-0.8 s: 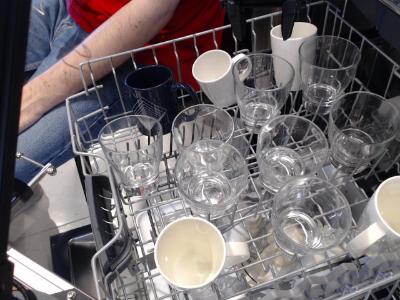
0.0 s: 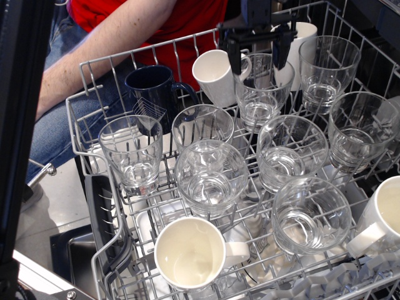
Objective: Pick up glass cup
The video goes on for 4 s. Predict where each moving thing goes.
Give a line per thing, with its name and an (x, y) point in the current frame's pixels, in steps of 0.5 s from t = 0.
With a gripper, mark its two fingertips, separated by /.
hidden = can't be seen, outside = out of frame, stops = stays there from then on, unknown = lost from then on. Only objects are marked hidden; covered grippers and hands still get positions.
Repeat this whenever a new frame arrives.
clear glass cup: (262, 91) (262, 91) (262, 91) (262, 91) (262, 91) (263, 92) (265, 91) (272, 77) (284, 59)
black robot gripper: (238, 74)/(279, 69) (235, 85)/(271, 71) (245, 89)/(276, 71) (252, 98)/(277, 82) (248, 105)/(268, 89) (247, 106)/(258, 94) (248, 101)/(253, 94) (251, 84)/(257, 78) (257, 64)/(264, 59)

